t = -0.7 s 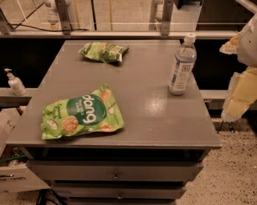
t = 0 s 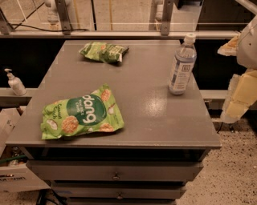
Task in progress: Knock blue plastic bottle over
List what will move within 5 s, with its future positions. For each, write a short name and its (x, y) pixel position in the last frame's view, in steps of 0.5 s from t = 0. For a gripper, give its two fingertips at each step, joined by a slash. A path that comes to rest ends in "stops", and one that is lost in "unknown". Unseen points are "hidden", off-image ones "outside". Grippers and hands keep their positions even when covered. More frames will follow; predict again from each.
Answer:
clear plastic bottle with blue label: (183, 66) (183, 66) (183, 66) (183, 66) (183, 66) (182, 67) (179, 68) (168, 74) (141, 90) (142, 98) (142, 99)
robot gripper: (226, 120)/(219, 52) (218, 112)/(217, 51) (210, 105)/(215, 51) (202, 97)/(211, 49) (194, 89)/(207, 48) (186, 83)/(202, 47) (177, 80)/(193, 48) (164, 79)/(182, 50) (147, 80)/(167, 51) (144, 84)/(164, 55) (147, 88)/(166, 60)

